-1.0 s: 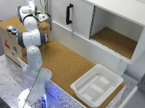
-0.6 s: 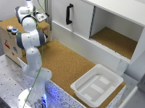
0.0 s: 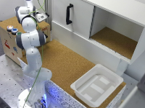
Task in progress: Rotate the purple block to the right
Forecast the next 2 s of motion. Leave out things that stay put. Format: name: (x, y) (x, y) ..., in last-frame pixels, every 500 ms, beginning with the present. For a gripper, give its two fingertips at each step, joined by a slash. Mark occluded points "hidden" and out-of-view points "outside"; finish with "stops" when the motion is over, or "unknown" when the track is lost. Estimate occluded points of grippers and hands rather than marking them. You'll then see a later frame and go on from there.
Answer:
gripper: (34, 25)/(32, 26) (35, 24)/(32, 25) (34, 25)/(31, 25) (30, 26)/(27, 26) (33, 25)/(30, 25)

